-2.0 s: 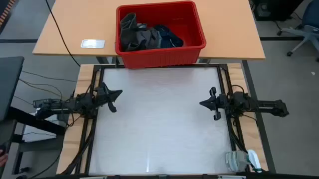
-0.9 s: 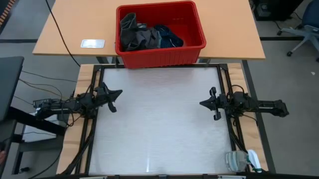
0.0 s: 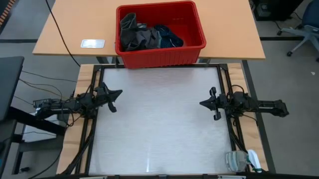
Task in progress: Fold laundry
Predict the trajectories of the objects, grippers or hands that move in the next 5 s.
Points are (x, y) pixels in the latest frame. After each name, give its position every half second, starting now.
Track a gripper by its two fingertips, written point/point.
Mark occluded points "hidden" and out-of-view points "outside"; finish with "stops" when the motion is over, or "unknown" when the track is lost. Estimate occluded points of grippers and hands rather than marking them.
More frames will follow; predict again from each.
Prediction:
robot's left gripper: (123, 91)/(123, 91) (123, 91)/(123, 91) (123, 91)/(123, 91) (120, 88)/(121, 88) (118, 85)/(118, 85) (118, 78)/(118, 79) (137, 69)/(137, 69) (139, 42)/(144, 45) (134, 42)/(140, 46) (133, 30)/(133, 30) (130, 30)/(132, 32)
robot's right gripper: (199, 103)/(199, 103) (200, 103)/(199, 103) (199, 103)/(199, 103) (204, 90)/(204, 89) (207, 81)/(207, 81) (198, 81)/(198, 81) (187, 73)/(187, 73) (183, 76)/(184, 75) stops

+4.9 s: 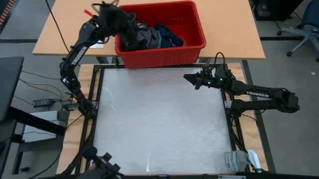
dark gray shorts: (138, 36) (138, 36) (138, 36) (137, 38) (139, 48) (144, 63) (146, 65) stops
robot's left gripper: (130, 25)/(131, 26) (129, 39)/(135, 44) (136, 46)/(138, 48) (141, 32)/(141, 32) (136, 56)/(136, 56) (153, 113)/(153, 113) (164, 98)/(164, 100) (154, 87)/(156, 92) (144, 81)/(147, 86) (135, 86)/(139, 90) (117, 69)/(122, 71)
robot's right gripper: (183, 76)/(184, 75) (183, 78)/(184, 76) (183, 77)/(184, 76) (184, 76)/(184, 76) (184, 75)/(184, 75) (184, 77)/(184, 77) (182, 84)/(182, 84) (183, 87)/(183, 87) (183, 88)/(184, 86) stops

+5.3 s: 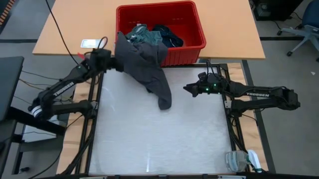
dark gray shorts: (146, 66) (147, 67) (147, 68) (145, 68) (145, 68) (144, 68) (145, 68) (147, 69) (153, 85) (156, 107) (152, 110)
robot's left gripper: (115, 57)/(120, 59) (127, 58)/(129, 58) (142, 76)/(142, 76) (131, 75)/(132, 76) (120, 71)/(127, 74) (122, 71)/(124, 71) (113, 66)/(119, 68) (131, 67)/(132, 67) (143, 100)/(143, 100) (131, 103)/(133, 105) (129, 113)/(130, 115)
robot's right gripper: (183, 87)/(186, 85) (183, 87)/(186, 86) (183, 87)/(186, 85) (184, 87)/(187, 86) (176, 97)/(180, 96) (173, 100)/(176, 100) (172, 98)/(176, 98) (172, 99)/(175, 99) (173, 101)/(174, 101) (185, 109)/(186, 108) (180, 122)/(180, 122)

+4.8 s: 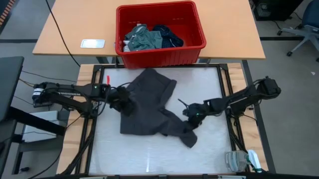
dark gray shorts: (153, 110) (152, 109) (152, 109) (156, 115) (161, 121) (165, 124) (169, 126) (169, 127) (174, 129) (180, 134) (180, 133)
robot's left gripper: (130, 106)/(132, 109) (126, 105)/(128, 108) (126, 105)/(128, 107) (130, 104)/(132, 107) (146, 110)/(147, 113) (142, 116)/(144, 119) (137, 111)/(139, 115) (133, 114)/(136, 117) (127, 118)/(130, 121) (127, 113)/(131, 116) (133, 126)/(135, 128)
robot's right gripper: (183, 133)/(183, 133) (175, 95)/(176, 95) (166, 90)/(166, 90) (196, 121)/(196, 121) (177, 95)/(178, 95) (184, 101)/(184, 101) (191, 113)/(192, 112) (161, 93)/(165, 89) (160, 97)/(162, 94) (183, 102)/(184, 100) (184, 99)/(189, 94)

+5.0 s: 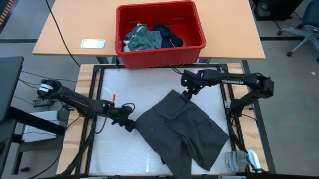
dark gray shorts: (180, 133) (181, 133) (179, 116) (177, 99) (176, 86) (182, 93) (182, 100) (181, 106) (180, 108) (180, 109) (175, 108)
robot's left gripper: (133, 126)/(135, 128) (135, 124)/(138, 126) (136, 123)/(138, 126) (143, 111)/(143, 111) (130, 75)/(130, 75) (136, 91)/(136, 92) (142, 99)/(142, 108) (146, 90)/(148, 99) (151, 93)/(151, 103) (157, 92)/(156, 100) (151, 89)/(151, 90)
robot's right gripper: (184, 99)/(189, 94) (174, 97)/(179, 93) (173, 97)/(175, 94) (174, 84)/(174, 83) (189, 53)/(189, 53) (193, 98)/(193, 98) (194, 112)/(194, 111) (191, 110)/(191, 109) (191, 108)/(191, 108) (191, 109)/(191, 109) (194, 97)/(195, 96)

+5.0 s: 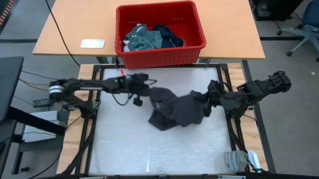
dark gray shorts: (175, 108) (165, 94) (160, 104) (162, 124) (161, 130) (163, 128) (172, 117) (172, 118) (171, 120) (170, 123) (171, 126)
robot's left gripper: (151, 89)/(151, 90) (130, 55)/(130, 55) (132, 117)/(132, 117) (134, 140)/(134, 143) (138, 120)/(140, 124) (130, 110)/(133, 113) (128, 116)/(131, 120) (132, 107)/(130, 112) (127, 109)/(124, 113) (121, 132)/(121, 133) (134, 131)/(133, 132)
robot's right gripper: (194, 97)/(195, 96) (208, 59)/(209, 58) (200, 121)/(200, 121) (206, 147)/(207, 144) (187, 117)/(190, 114) (185, 105)/(187, 104) (183, 94)/(185, 93) (171, 119)/(172, 117) (159, 141)/(160, 138) (178, 147)/(179, 146) (187, 140)/(188, 140)

